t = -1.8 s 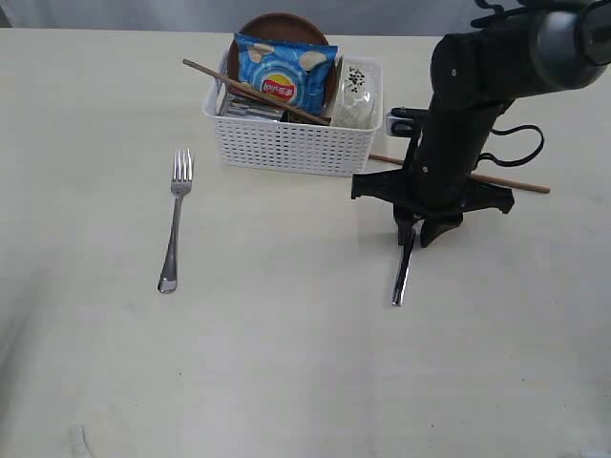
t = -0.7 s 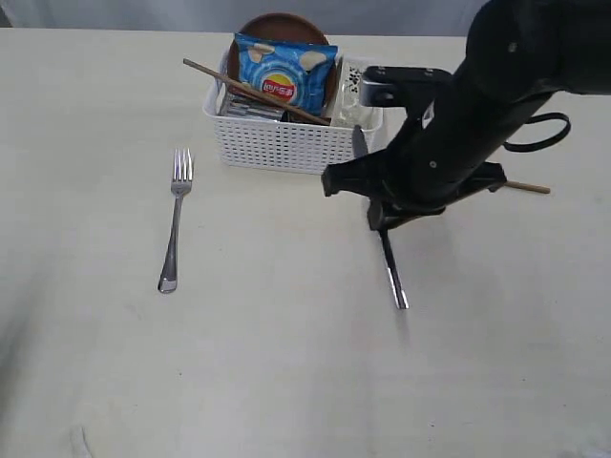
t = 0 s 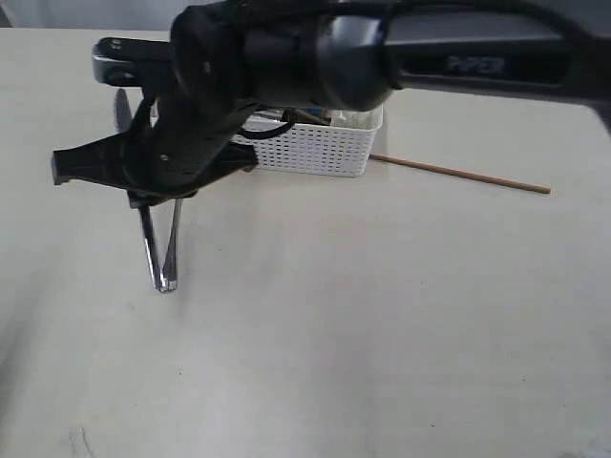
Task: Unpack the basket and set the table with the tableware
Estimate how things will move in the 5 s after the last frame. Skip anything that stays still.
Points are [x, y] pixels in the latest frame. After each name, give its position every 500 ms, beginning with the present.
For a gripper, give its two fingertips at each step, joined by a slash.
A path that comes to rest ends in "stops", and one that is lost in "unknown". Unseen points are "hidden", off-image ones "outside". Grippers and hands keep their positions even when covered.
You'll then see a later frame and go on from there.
steel table knife: [139, 189] [140, 193] [141, 198] [146, 210] [146, 211] stops
robot's right gripper: [139, 200]/[152, 199] [111, 195]/[123, 197] [140, 194]/[151, 196] [143, 207]/[154, 208] [144, 208]/[155, 210] [103, 152]/[135, 155] [230, 65]/[256, 54] [253, 59]/[289, 36] [237, 100]/[267, 79] [241, 99]/[270, 78] [271, 92]/[287, 81]

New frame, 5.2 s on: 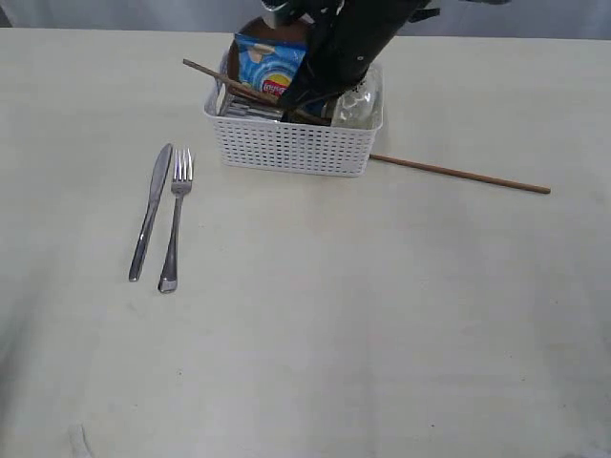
white plastic basket: [294, 119] [336, 121] [339, 121] [343, 121] stops
dark red wooden spoon: [277, 106] [315, 112] [320, 111] [325, 110] [328, 95] [331, 81] [336, 45] [326, 4] [336, 14] [407, 82] [478, 150]
wooden chopstick: [258, 93] [295, 102] [298, 103] [302, 103] [320, 85] [339, 68] [346, 57] [358, 54] [333, 64] [320, 84] [307, 104]
wooden chopstick: [458, 174] [493, 177] stops
blue bag of chips: [282, 79] [308, 87] [310, 87] [312, 88] [315, 89] stops
brown wooden plate: [282, 65] [305, 70] [306, 71] [308, 72] [311, 73] stops
steel cup: [256, 118] [296, 132] [299, 132] [302, 133] [304, 135] stops
patterned white ceramic bowl: [353, 99] [393, 102] [390, 99] [387, 95] [390, 98] stops
robot's right gripper: [308, 103]/[308, 103] [374, 116]/[374, 116] [313, 90]/[314, 89] [270, 110]/[295, 84] [268, 114]/[283, 98] [264, 6]/outside outside outside outside outside [488, 69]/[497, 70]

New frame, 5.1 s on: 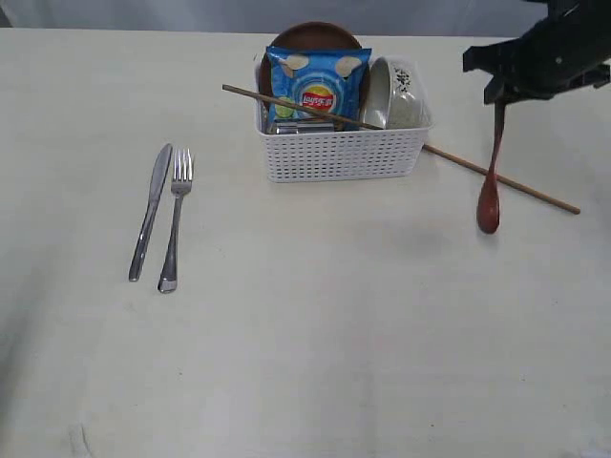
white plastic basket: [345, 123] [345, 123] [345, 123] [347, 131] [351, 145] stops
dark red wooden spoon: [493, 164] [498, 201] [499, 217] [496, 219] stops
wooden chopstick: [305, 108] [305, 108] [305, 108] [306, 107] [308, 107] [353, 14] [478, 63] [545, 180] [524, 224] [518, 219] [518, 219]
blue bag of chips: [317, 91] [317, 91] [317, 91] [326, 98] [341, 110] stops
brown wooden plate: [314, 74] [314, 74] [314, 74] [326, 82] [345, 94] stops
steel cup: [305, 136] [305, 136] [305, 136] [307, 143] [309, 153] stops
patterned white ceramic bowl: [394, 101] [394, 101] [394, 101] [401, 114] [411, 136] stops
robot's right gripper: [485, 96]/[494, 97] [462, 141]/[489, 145] [434, 36]/[477, 37] [261, 122]/[291, 94] [261, 81]/[265, 77] outside outside [510, 133]/[516, 133] [486, 166]/[505, 166] [486, 85]/[525, 84] [368, 5]/outside

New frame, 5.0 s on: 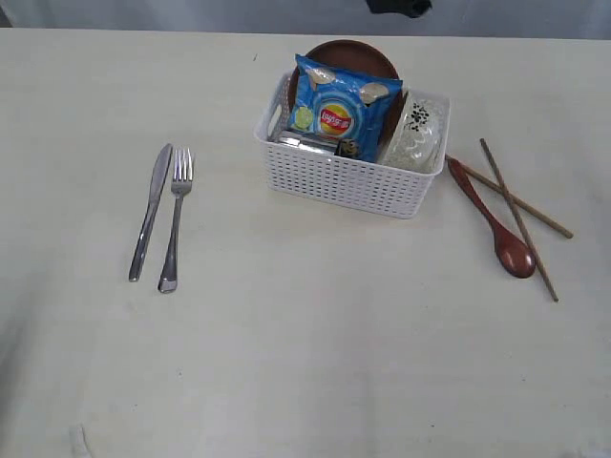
blue bag of chips: [341, 110] [341, 110] [339, 107] [363, 96] [429, 78] [480, 64] [473, 70] [470, 77] stops
brown wooden plate: [345, 94] [345, 94] [342, 94] [365, 90] [435, 79] [489, 72] [479, 79] [477, 90] stops
steel cup: [309, 153] [309, 153] [307, 152] [306, 147] [309, 135] [312, 126] stops
patterned white ceramic bowl: [411, 136] [411, 136] [408, 138] [400, 141] [394, 142] [389, 143] stops
robot's right gripper: [368, 5]/outside [334, 89]/[369, 54] [346, 86]/[363, 70] [352, 53]/[361, 44] outside [515, 73]/[522, 81] [499, 83]/[521, 105] [538, 24]/[571, 43] outside/[414, 2] [314, 80]/[349, 99] [318, 115]/[353, 133]

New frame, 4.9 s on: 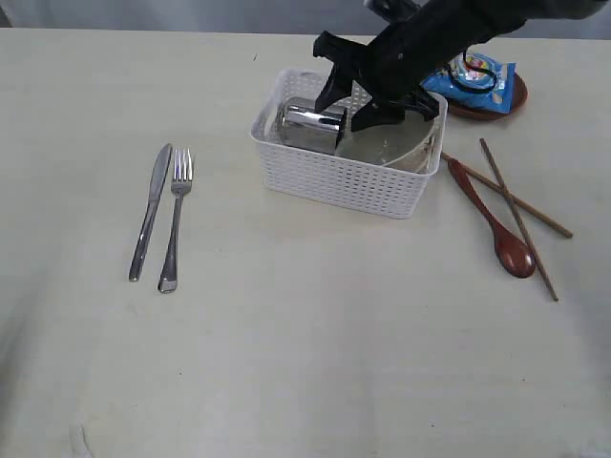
white plastic basket: [348, 144] [344, 139] [349, 123] [337, 124] [324, 125] [317, 125] [317, 125] [317, 125] [317, 125] [317, 125] [325, 126]
steel cup: [312, 126] [305, 120] [305, 95] hidden hidden hidden [158, 58] [177, 60] [179, 86] [181, 76] [200, 98]
patterned white ceramic bowl: [389, 143] [380, 138] [392, 117] [375, 121] [359, 125] [348, 128] [348, 128] [348, 128] [348, 128] [348, 128] [356, 128]
robot's right gripper: [316, 106]/[351, 125] [310, 110]/[320, 115] [301, 72]/[305, 73] [321, 43]/[325, 43] [217, 56]/[221, 53] [86, 70]/[91, 67] [139, 86]/[143, 83] [159, 71]/[162, 69] [155, 103]/[159, 101] [156, 80]/[160, 79] [171, 116]/[174, 115]

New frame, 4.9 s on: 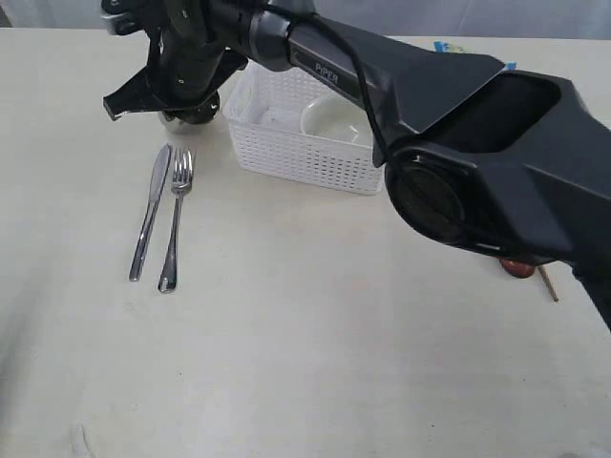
white plastic basket: [317, 125] [355, 129] stops
steel cup: [189, 101] [242, 86] [207, 91] [195, 97] [198, 105] [200, 113] [210, 101] [204, 100] [204, 100] [196, 100] [187, 100]
patterned white ceramic bowl: [348, 128] [388, 129] stops
robot's right gripper: [167, 112]/[171, 111] [219, 98]/[222, 96] [172, 99]/[176, 97] [176, 108]/[179, 106] [190, 124]/[193, 122] [179, 126]/[204, 110] [161, 90]/[188, 74] [183, 58]/[200, 48] [240, 76]/[240, 76] [226, 97]/[226, 97] [212, 105]/[212, 105]

